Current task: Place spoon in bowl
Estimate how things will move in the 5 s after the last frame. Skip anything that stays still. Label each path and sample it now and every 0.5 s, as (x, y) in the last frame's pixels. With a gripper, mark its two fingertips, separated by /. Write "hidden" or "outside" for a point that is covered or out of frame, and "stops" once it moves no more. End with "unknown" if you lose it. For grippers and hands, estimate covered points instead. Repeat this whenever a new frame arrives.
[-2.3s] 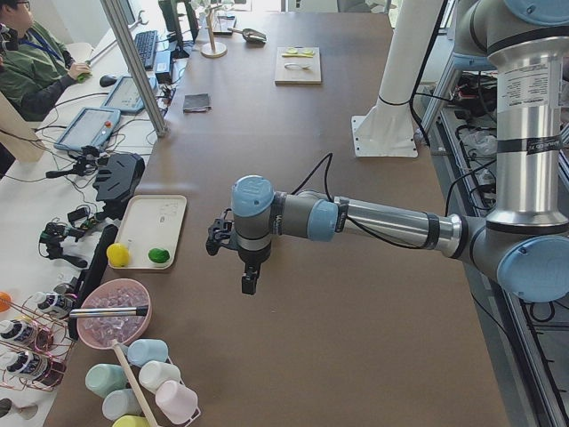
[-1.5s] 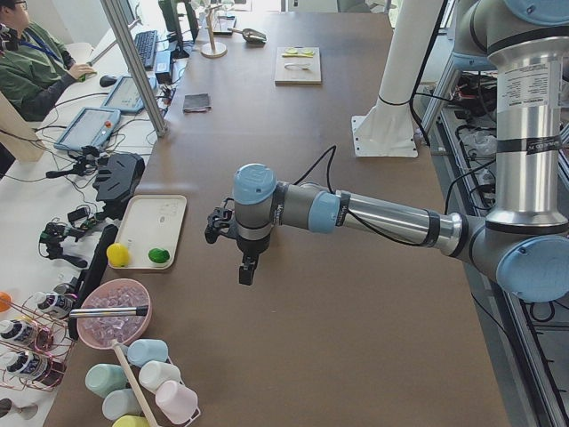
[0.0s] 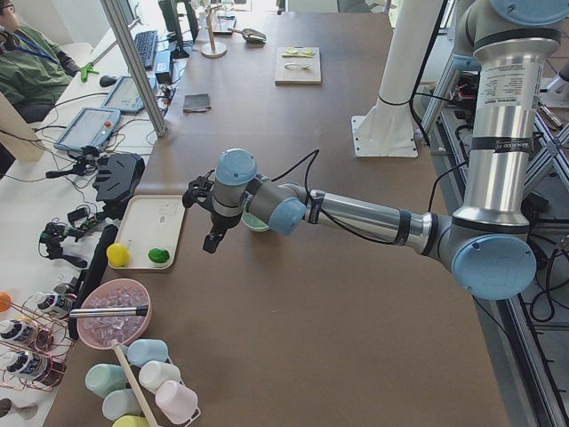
light green bowl: (258, 218) (258, 218) hidden hidden hidden (263, 133) (275, 126) hidden hidden hidden hidden
robot's left gripper: (212, 250)/(228, 226) (236, 237)/(248, 215) (247, 241)/(256, 222) (251, 231)/(253, 227) (246, 196)/(246, 195) (257, 151)/(258, 150) (274, 136)/(274, 135) (276, 136)/(277, 133) (259, 145)/(265, 129) (232, 192)/(245, 171) (229, 205)/(243, 184)
robot's right gripper: (277, 15)/(275, 7) (276, 33)/(276, 25) (277, 37)/(277, 29) (277, 37)/(277, 29) (277, 37)/(277, 29) (277, 37)/(277, 29) (276, 37)/(276, 29) (276, 37)/(276, 29) (277, 40)/(278, 33) (285, 53)/(287, 45) (290, 62)/(292, 54)

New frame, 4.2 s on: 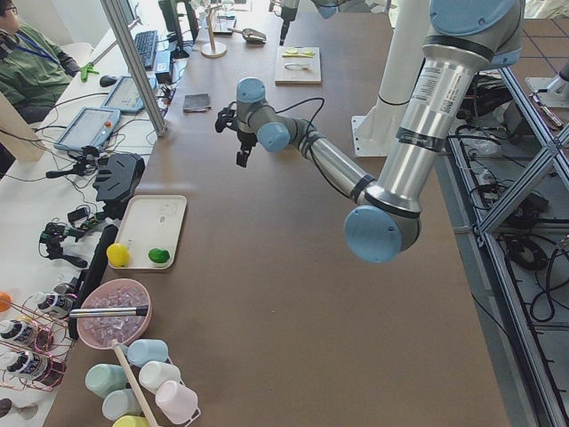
white spoon: (298, 66) (298, 66) (298, 66) (298, 66) (296, 66) (292, 73) (287, 91) (282, 108) (278, 120) stops
robot's left gripper: (245, 164)/(253, 145) (229, 202)/(243, 181) (229, 206)/(243, 185) (229, 206)/(243, 185) (229, 206)/(243, 184) (229, 205)/(243, 184) (230, 206)/(243, 185) (230, 206)/(243, 185) (230, 207)/(243, 186) (230, 208)/(243, 186) (226, 219)/(241, 197)
robot's right gripper: (280, 45)/(281, 37) (290, 56)/(292, 48) (290, 65)/(292, 58) (290, 67)/(292, 63) (291, 66)/(291, 64) (280, 73)/(281, 72) (274, 91)/(275, 89) (271, 109)/(273, 107) (268, 113)/(275, 107) (260, 105)/(271, 95) (257, 79)/(263, 67)

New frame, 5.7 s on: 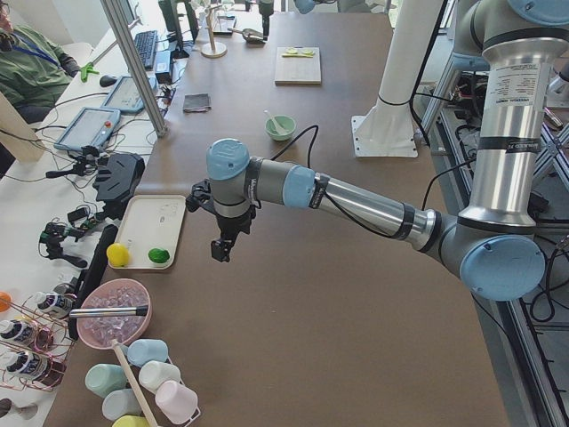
robot's left gripper: (234, 271)/(252, 244) (253, 299)/(267, 269) (260, 305)/(274, 274) stops
robot's right gripper: (267, 32)/(265, 21) (285, 6)/outside (293, 3)/outside stops

